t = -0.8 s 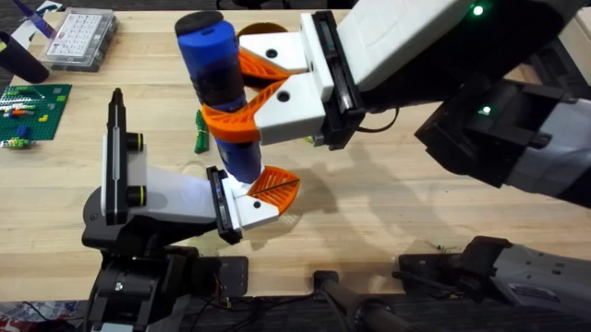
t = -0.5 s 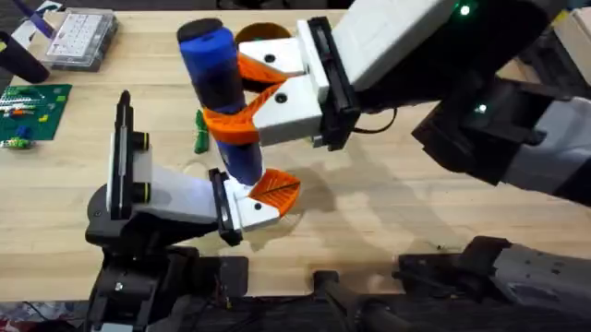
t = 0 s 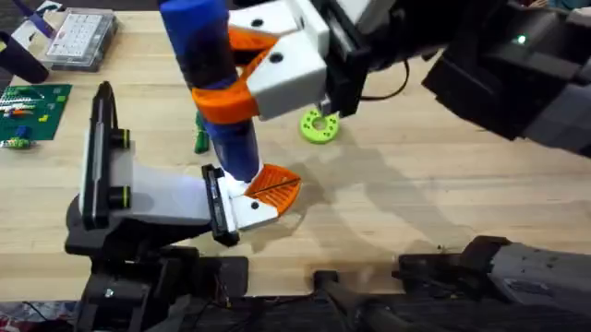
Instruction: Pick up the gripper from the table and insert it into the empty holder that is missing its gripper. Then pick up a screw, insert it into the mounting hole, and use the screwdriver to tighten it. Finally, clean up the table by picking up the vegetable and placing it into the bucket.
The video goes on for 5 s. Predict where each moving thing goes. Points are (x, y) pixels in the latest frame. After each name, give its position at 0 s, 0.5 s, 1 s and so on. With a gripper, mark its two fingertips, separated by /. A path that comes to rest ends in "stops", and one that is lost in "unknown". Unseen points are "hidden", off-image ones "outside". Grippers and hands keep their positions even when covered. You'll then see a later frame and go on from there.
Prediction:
blue electric screwdriver: (211, 77) (189, 55) (169, 30) (186, 30) (260, 51) (321, 55) (363, 81) (396, 102) stops
small metal screw: hidden (247, 175) (248, 176) (249, 177) (249, 178) (249, 177) (249, 177) (249, 177) (230, 150) (219, 128) (237, 125)
left gripper: (300, 177)/(301, 180) (298, 174)/(299, 177) (298, 175)/(299, 178) (298, 177)/(299, 180) (298, 177)/(299, 180) (298, 177)/(299, 180) (298, 177)/(299, 180) (298, 177)/(299, 180) (280, 145)/(300, 171) (258, 120)/(294, 161) (217, 121)/(263, 144)
right gripper: (192, 91)/(199, 54) (158, 43)/(172, 16) outside outside (229, 44)/(243, 21) (293, 47)/(305, 37) (336, 82)/(343, 68) (371, 111)/(374, 93) (377, 84)/(380, 66) (384, 66)/(387, 50) (397, 90)/(398, 78)

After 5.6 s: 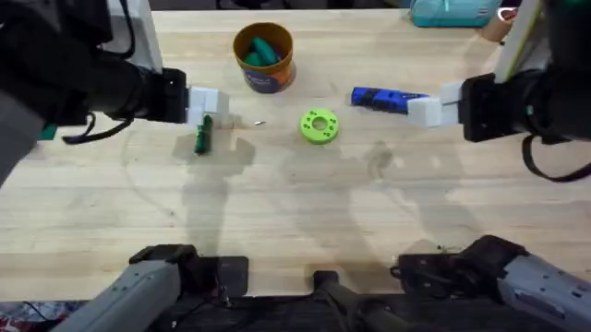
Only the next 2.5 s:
left gripper: (168, 123)/(226, 125) (174, 130)/(228, 134) (181, 136)/(233, 142) (182, 135)/(230, 141) (189, 135)/(217, 138) (195, 134)/(203, 135)

